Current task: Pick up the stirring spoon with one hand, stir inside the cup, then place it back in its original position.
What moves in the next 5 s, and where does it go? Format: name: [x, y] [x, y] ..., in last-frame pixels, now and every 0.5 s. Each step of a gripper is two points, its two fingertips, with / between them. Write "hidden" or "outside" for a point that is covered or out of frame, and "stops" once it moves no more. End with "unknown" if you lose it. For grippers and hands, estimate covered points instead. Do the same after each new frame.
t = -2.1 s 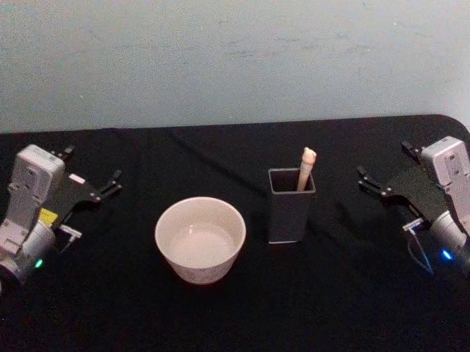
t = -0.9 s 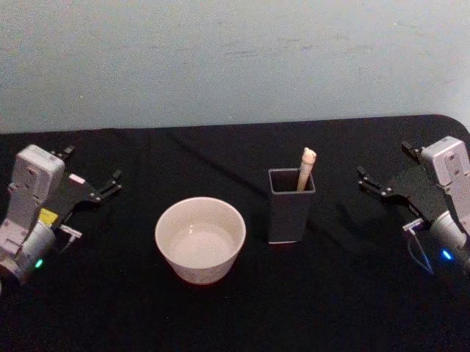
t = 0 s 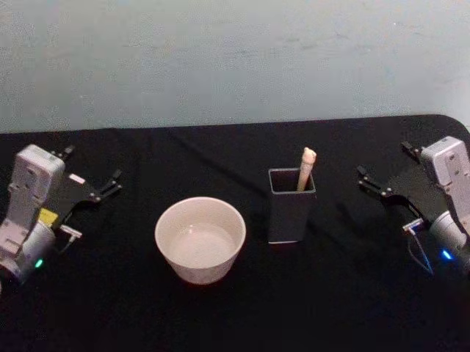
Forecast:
metal spoon with beige handle: [300, 189] [300, 189] [300, 189] [300, 189] [300, 189] [300, 189] [300, 189] [302, 189] [305, 167] [278, 160] [252, 152]
robot's right gripper: [363, 170]/[405, 147] [356, 166]/[398, 143] [325, 176]/[360, 153] [297, 174]/[331, 151] [290, 171]/[324, 149] [293, 169]/[322, 150] [301, 164]/[314, 155] [304, 163]/[312, 158] [310, 137]/[318, 132] [330, 86]/[339, 81] [285, 90]/[293, 84]

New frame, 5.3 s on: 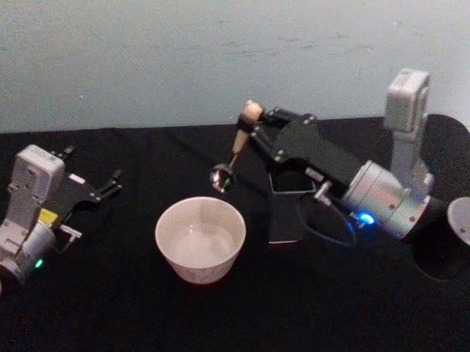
metal spoon with beige handle: [236, 147] [221, 171] [206, 195] [206, 207] [215, 212] [206, 222] [194, 212] [199, 198] [201, 206] [196, 221] [189, 219]
robot's right gripper: [245, 118]/[253, 110] [208, 165]/[215, 156] [196, 183]/[202, 173] [196, 185]/[202, 176] [212, 185]/[218, 176] [206, 207]/[212, 197] [184, 192]/[190, 183] [197, 175]/[204, 166] [213, 177]/[220, 169] [207, 204]/[213, 194] [184, 197]/[191, 187]

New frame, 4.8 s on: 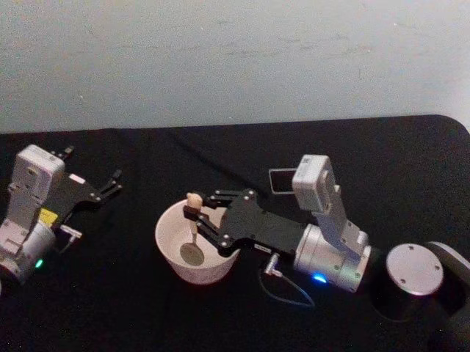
metal spoon with beige handle: [193, 230] [199, 207] [213, 198] [210, 212] [200, 224] [199, 198] [208, 196] [217, 209] [200, 224] [197, 202] [203, 199]
robot's right gripper: [188, 208]/[195, 198] [195, 180]/[202, 171] [208, 175]/[215, 166] [217, 187]/[224, 178] [190, 205]/[197, 195] [194, 177]/[201, 168] [204, 172]/[212, 164] [218, 187]/[225, 179] [192, 206]/[198, 196] [193, 180]/[201, 171] [200, 177]/[207, 168]

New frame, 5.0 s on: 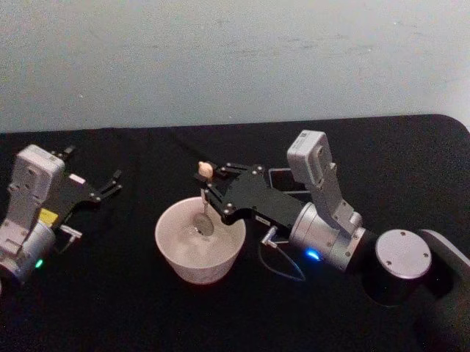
metal spoon with beige handle: [203, 199] [223, 160] [249, 127] [292, 125] [297, 146] [295, 165] [295, 183] [294, 192] [294, 193] [296, 193] [300, 191]
robot's right gripper: [200, 177]/[207, 168] [208, 152]/[215, 143] [256, 94]/[265, 85] [298, 100]/[307, 92] [301, 116]/[309, 109] [297, 138]/[306, 133] [297, 159]/[306, 154] [297, 167]/[305, 163] [298, 168]/[306, 163] [293, 169]/[309, 161] [284, 174]/[317, 156]

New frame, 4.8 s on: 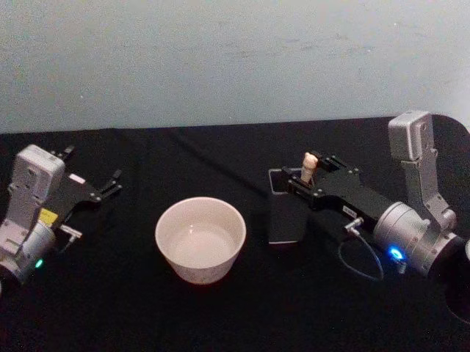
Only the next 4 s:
robot's right gripper: [287, 172]/[313, 157] [282, 173]/[320, 152] [332, 113]/[378, 97] [323, 180]/[363, 160] stops

